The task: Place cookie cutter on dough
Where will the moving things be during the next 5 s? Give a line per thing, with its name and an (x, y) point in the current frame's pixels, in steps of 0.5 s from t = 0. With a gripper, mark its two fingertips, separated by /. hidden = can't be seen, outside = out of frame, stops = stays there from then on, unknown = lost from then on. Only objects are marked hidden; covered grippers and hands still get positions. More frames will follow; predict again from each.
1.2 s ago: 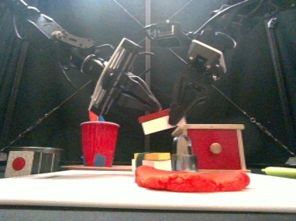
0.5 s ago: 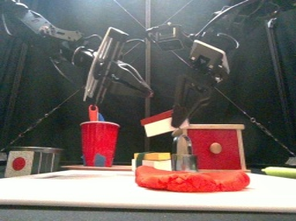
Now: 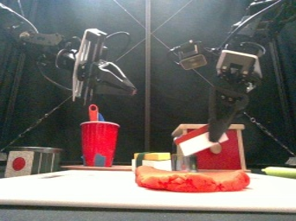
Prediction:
white box with red lid: (201, 140) (239, 162) (247, 164) (248, 166) stops
round metal cookie cutter: (184, 156) (184, 156) (184, 156) (184, 156) (184, 156) (184, 156) (184, 156) (184, 156) (181, 141) (197, 129) (191, 127)
left gripper: (136, 91)/(133, 94) (130, 96)/(127, 99) (125, 98)/(122, 102) (124, 99)/(121, 103) (124, 100)/(120, 104) (123, 100)/(120, 104) (122, 102)/(119, 105) stops
right gripper: (213, 142)/(211, 137) (255, 167)/(249, 163) (265, 173)/(259, 169) (226, 142)/(223, 139) (191, 125)/(190, 123) (180, 130)/(177, 130) (181, 137)/(178, 137) (183, 145)/(181, 143) (182, 132)/(180, 132) (197, 115)/(195, 118) (193, 111)/(191, 114)

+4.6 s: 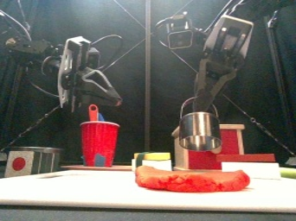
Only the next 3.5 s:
round metal cookie cutter: (200, 127) (189, 127) (182, 131) (178, 133) (181, 137) (186, 145) (183, 142) (180, 138)
right gripper: (200, 113)/(198, 115) (191, 111)/(189, 114) (185, 112)/(183, 116) (181, 114)/(179, 118) (183, 117)/(179, 120) (183, 114)/(177, 123) (181, 108)/(175, 117) (179, 103)/(174, 111)

